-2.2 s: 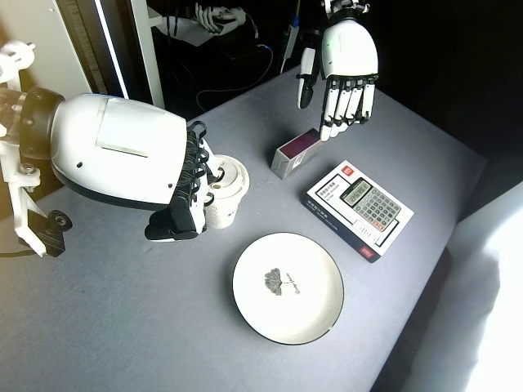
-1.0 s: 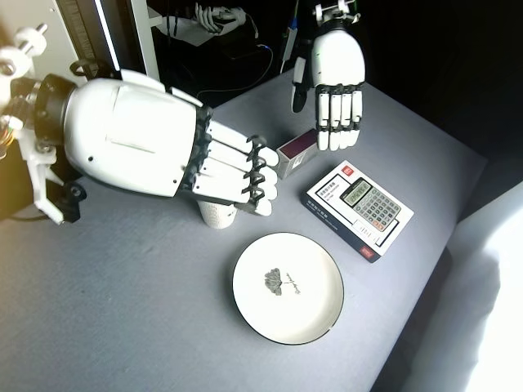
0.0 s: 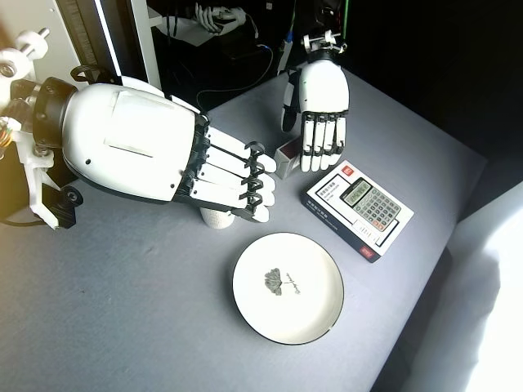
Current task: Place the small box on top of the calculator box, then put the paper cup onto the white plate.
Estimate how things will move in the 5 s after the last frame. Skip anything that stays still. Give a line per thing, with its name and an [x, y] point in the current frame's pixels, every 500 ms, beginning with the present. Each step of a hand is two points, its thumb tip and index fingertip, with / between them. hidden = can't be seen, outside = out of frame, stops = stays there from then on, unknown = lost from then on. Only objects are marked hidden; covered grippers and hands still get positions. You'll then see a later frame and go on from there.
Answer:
small box with a maroon side: [297, 154] [296, 153] [293, 151] [291, 148] [291, 145] [309, 145] [336, 155] [345, 169] [344, 184] [347, 184] [350, 186]
left robot hand: [201, 114]/[275, 166] [201, 118]/[272, 170] [197, 123]/[269, 174] [191, 126]/[268, 175] [194, 125]/[268, 174] [195, 124]/[267, 174] [199, 131]/[270, 186] [192, 141]/[269, 194] [173, 151]/[265, 197] [165, 155]/[248, 180] [163, 154]/[246, 174]
right robot hand: [285, 131]/[305, 171] [288, 136]/[300, 172] [290, 139]/[294, 173] [290, 138]/[291, 171] [291, 136]/[295, 164] [307, 135]/[314, 161] [336, 142]/[344, 169] [347, 157]/[355, 184] [347, 173]/[354, 200] [350, 173]/[357, 199] [346, 175]/[361, 207]

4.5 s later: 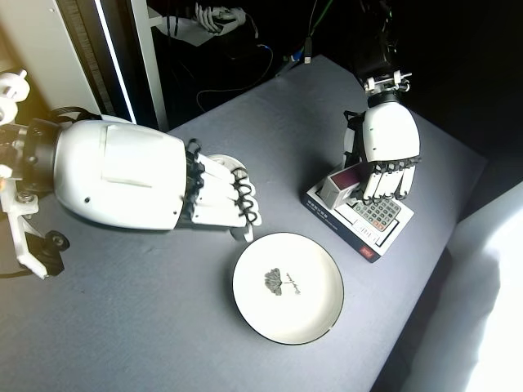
left robot hand: [165, 155]/[248, 180] [163, 154]/[246, 174] [160, 152]/[243, 167] [158, 151]/[240, 160] [156, 157]/[245, 152] [157, 170]/[252, 149] [165, 188]/[253, 151] [178, 197]/[251, 156] [184, 202]/[250, 160] [189, 207]/[250, 164] [193, 211]/[249, 166]
right robot hand: [350, 173]/[357, 199] [346, 175]/[361, 207] [343, 177]/[366, 214] [339, 180]/[370, 221] [329, 174]/[382, 220] [318, 154]/[380, 201] [302, 127]/[363, 174] [293, 110]/[345, 153] [289, 101]/[334, 142] [286, 94]/[324, 134] [283, 90]/[318, 128]

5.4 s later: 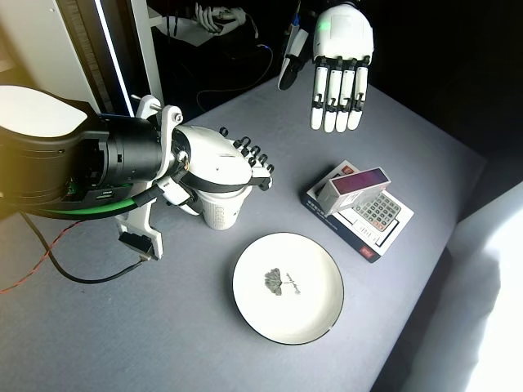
white paper cup with lid: [221, 192] [221, 192] [220, 194] [222, 196] [250, 195] [286, 218] [302, 238] [306, 252] hidden hidden hidden
left robot hand: [198, 214]/[248, 167] [196, 215]/[246, 169] [198, 212]/[246, 169] [195, 214]/[251, 165] [219, 211]/[279, 162] [250, 234]/[318, 186] [268, 253]/[338, 210] [273, 266]/[343, 230] [270, 266]/[342, 231] [267, 267]/[342, 231] [264, 268]/[345, 231]

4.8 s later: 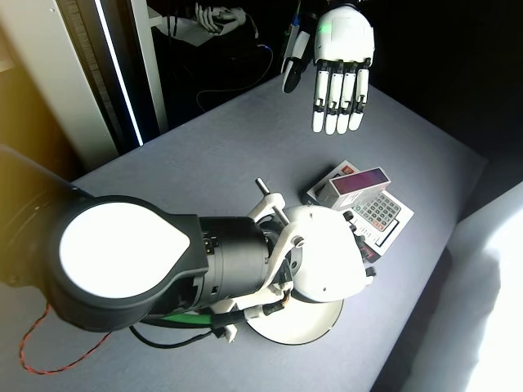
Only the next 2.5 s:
left robot hand: [265, 268]/[342, 232] [262, 267]/[351, 229] [260, 267]/[360, 226] [254, 259]/[359, 217] [242, 239]/[345, 199] [231, 220]/[331, 180]

